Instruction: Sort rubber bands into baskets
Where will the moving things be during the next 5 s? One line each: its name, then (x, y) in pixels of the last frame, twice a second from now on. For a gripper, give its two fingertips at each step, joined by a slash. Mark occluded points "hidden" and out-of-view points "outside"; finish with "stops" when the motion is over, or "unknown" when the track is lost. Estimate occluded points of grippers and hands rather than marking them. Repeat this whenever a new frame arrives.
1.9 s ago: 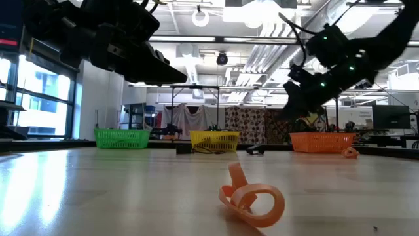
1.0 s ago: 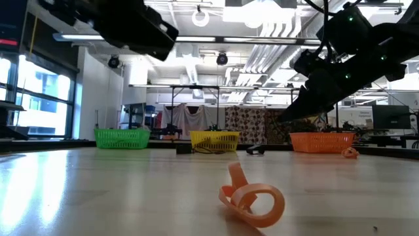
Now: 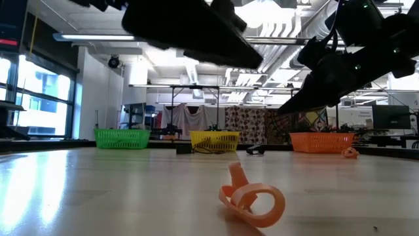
curled orange rubber band: (251, 197) (251, 197) (246, 196) (240, 195) (238, 197) (234, 173) (231, 124) (229, 102) (233, 90) (234, 87) (234, 86)
robot's left gripper: (259, 57)/(247, 49) (242, 134)/(228, 134) (254, 168)/(234, 170) (256, 167)/(238, 170) (244, 195)/(228, 197) (231, 177)/(228, 177) (234, 106)/(234, 106) (227, 95)/(227, 95) (229, 88)/(229, 88) (232, 81)/(232, 81) (231, 81)/(231, 81)
robot's right gripper: (279, 113)/(279, 113) (281, 112)/(281, 112) (281, 111)/(281, 111) (282, 113)/(282, 113) (282, 113)/(282, 113) (283, 115)/(283, 115) (284, 116)/(284, 116) (261, 98)/(261, 100) (235, 89)/(240, 94) (236, 90)/(239, 92) (237, 91)/(237, 91)

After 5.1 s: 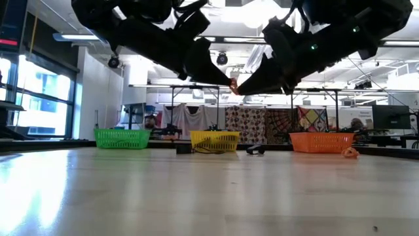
curled orange rubber band: (234, 86) (233, 87) (234, 91) (235, 100) (236, 114) (261, 119) (290, 121) (307, 124) (310, 128) hidden hidden
wide black band: (184, 149) (184, 149) (184, 149) (184, 149) (184, 149) (184, 149) (184, 149) (184, 149) (184, 149) (185, 146) (189, 139)
robot's left gripper: (230, 82)/(230, 82) (229, 83)/(229, 83) (230, 83)/(231, 83) (226, 93)/(228, 92) (213, 104)/(216, 103) (204, 103)/(205, 100) (197, 107)/(198, 103) (197, 107)/(198, 103) (193, 116)/(197, 111) (173, 136)/(181, 138) (177, 147)/(186, 148)
robot's right gripper: (238, 92)/(239, 93) (233, 86)/(240, 93) (240, 98)/(240, 98) (242, 102)/(242, 102) (244, 105)/(244, 105) (259, 110)/(259, 110) (295, 116)/(295, 116) (320, 122)/(320, 122) (324, 134)/(328, 132) (310, 130)/(322, 128) (299, 124)/(311, 123)

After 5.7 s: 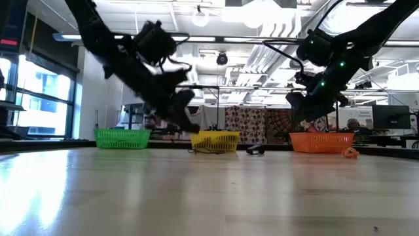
wide black band: (193, 128) (200, 129) (207, 130) (213, 131) hidden hidden hidden hidden hidden hidden hidden
thin black rubber band: (207, 151) (207, 151) (207, 151) (207, 151) (207, 151) (207, 151) (207, 151) (207, 151) (207, 151) (207, 151) (203, 135)
robot's left gripper: (190, 128)/(190, 128) (204, 96)/(204, 96) (209, 113)/(209, 113) (208, 128)/(208, 128) (206, 126)/(209, 127) (209, 117)/(212, 118) (227, 97)/(227, 96) (208, 102)/(206, 103) (198, 134)/(199, 136) (198, 146)/(199, 149) (197, 142)/(197, 142)
robot's right gripper: (295, 124)/(306, 122) (288, 120)/(299, 119) (289, 119)/(295, 118) (290, 118)/(294, 118) (290, 119)/(294, 118) (291, 119)/(294, 119) (289, 119)/(293, 118) (275, 109)/(278, 109) (273, 96)/(275, 97) stops

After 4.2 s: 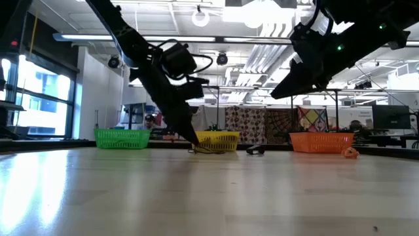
thin black rubber band: (207, 151) (207, 151) (201, 124) (160, 91) (140, 104) (128, 128) hidden hidden hidden hidden hidden
robot's left gripper: (196, 140)/(197, 143) (197, 151)/(198, 153) (194, 121)/(194, 121) (158, 78)/(158, 78) (133, 92)/(133, 92) (123, 128)/(123, 128) (126, 137)/(126, 137) (128, 134)/(132, 136) (138, 114)/(144, 115) (153, 81)/(156, 80) (157, 63)/(155, 57)
robot's right gripper: (273, 96)/(275, 97) (274, 98)/(276, 99) (274, 98)/(276, 99) (274, 97)/(276, 98) (274, 97)/(276, 98) (274, 97)/(276, 98) (274, 97)/(276, 98) (275, 99)/(277, 99) (275, 99)/(277, 100) (300, 100)/(299, 100) (390, 113)/(377, 115)

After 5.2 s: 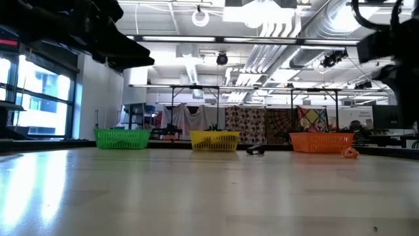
orange rubber band: hidden hidden (404, 165) (327, 130) (309, 122) (312, 126) (314, 130) hidden hidden hidden hidden
curled black rubber band: (255, 150) (255, 150) (255, 150) (255, 150) (255, 150) (255, 150) (256, 150) (256, 150) (257, 151) (236, 137) (224, 132)
robot's left gripper: (154, 61)/(150, 54) (153, 58)/(147, 50) (153, 58)/(147, 50) (153, 59)/(148, 51) (153, 59)/(148, 51) (153, 59)/(148, 52) (154, 63)/(150, 57) (149, 69)/(148, 66) stops
robot's right gripper: outside/(408, 127) outside outside (318, 125)/(318, 125) (312, 113)/(312, 113) (317, 130)/(317, 130) (304, 127)/(311, 126) (257, 126)/(264, 128) (255, 151)/(260, 151) (240, 138)/(241, 138) (213, 104)/(213, 104)

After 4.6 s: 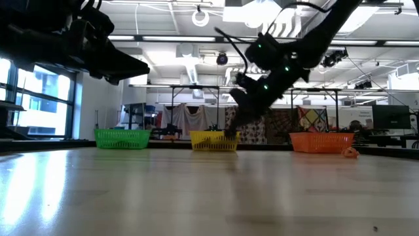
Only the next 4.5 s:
curled black rubber band: (230, 134) (223, 132) (215, 130) hidden hidden hidden hidden hidden hidden hidden
robot's right gripper: (233, 129)/(233, 129) (210, 110)/(210, 110) (216, 124)/(216, 124) (225, 135)/(228, 135) (223, 121)/(224, 121) (249, 116)/(249, 116) (328, 141)/(329, 141) (349, 148)/(355, 146) (346, 147)/(352, 146) (351, 155)/(354, 154)

